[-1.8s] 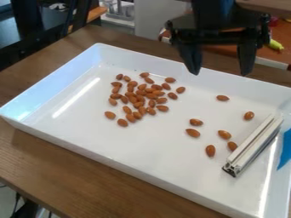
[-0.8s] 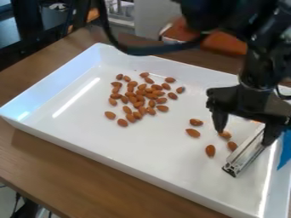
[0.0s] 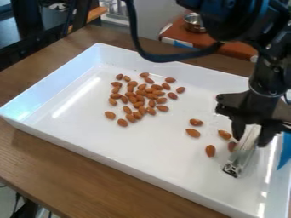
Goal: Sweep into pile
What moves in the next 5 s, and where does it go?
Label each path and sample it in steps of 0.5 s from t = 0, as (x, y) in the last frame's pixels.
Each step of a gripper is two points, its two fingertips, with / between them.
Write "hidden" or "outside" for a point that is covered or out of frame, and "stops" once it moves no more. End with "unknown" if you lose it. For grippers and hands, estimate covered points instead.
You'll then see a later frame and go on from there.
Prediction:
silver metal bar: (247, 144) (242, 139) (211, 123) (179, 108) (151, 98) (124, 89) (106, 91) (132, 94) (158, 99) (161, 113) (151, 126)
brown almonds: (151, 102) (152, 101) (148, 99) (142, 98) (126, 94) (107, 90) (91, 94) stops
white rectangular tray: (160, 122) (161, 120) (161, 120) (161, 120) (161, 120) (161, 120) (156, 127) stops
black robot gripper: (237, 140)/(261, 146) (234, 134)/(255, 140) (204, 116)/(222, 122) (172, 101)/(189, 107) (147, 92)/(161, 99) (123, 82)/(135, 90) (101, 85)/(115, 92) (124, 89)/(140, 94) (148, 97)/(166, 101) (151, 111)/(169, 115) (142, 120)/(160, 125)

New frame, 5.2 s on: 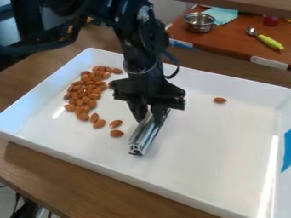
silver metal bar: (150, 127) (130, 109) (102, 99) (86, 95) (105, 102) (148, 107) (185, 112) (216, 112) (234, 117) (224, 116) (205, 110)
brown almonds: (91, 94) (90, 91) (82, 91) (71, 90) stops
black robot gripper: (140, 121)/(158, 126) (123, 101)/(139, 106) (96, 91)/(111, 99) (80, 88)/(94, 96) (96, 98)/(112, 101) (139, 104)/(157, 105) (175, 107)/(195, 108) (206, 109)/(226, 109) (223, 113)/(244, 115) (214, 112)/(234, 114) (196, 106)/(214, 107)

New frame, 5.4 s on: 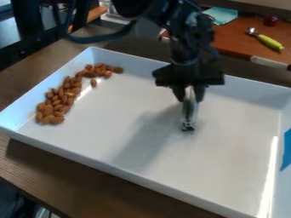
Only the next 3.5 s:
silver metal bar: (190, 106) (157, 97) (126, 90) (116, 83) (118, 75) (148, 80) (200, 113) (231, 138)
black robot gripper: (181, 101)/(199, 102) (147, 92)/(164, 92) (117, 85)/(133, 84) (108, 78)/(124, 79) (109, 71)/(127, 72) (139, 75)/(158, 77) (190, 104)/(210, 108) (221, 127)/(243, 132)

